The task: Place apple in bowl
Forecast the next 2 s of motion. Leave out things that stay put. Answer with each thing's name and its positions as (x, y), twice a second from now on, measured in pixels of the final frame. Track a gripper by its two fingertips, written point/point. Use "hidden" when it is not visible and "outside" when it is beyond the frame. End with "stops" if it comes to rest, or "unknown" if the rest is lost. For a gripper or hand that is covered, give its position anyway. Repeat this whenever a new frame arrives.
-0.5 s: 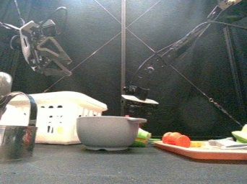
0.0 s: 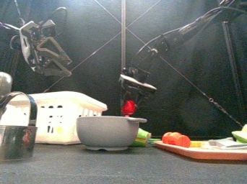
red toy apple: (129, 108) (120, 108) (110, 109) (106, 109) hidden
right gripper: (122, 109)/(135, 109) (112, 108)/(128, 111) (102, 107)/(120, 114) (96, 107)/(117, 115) (95, 105)/(114, 115)

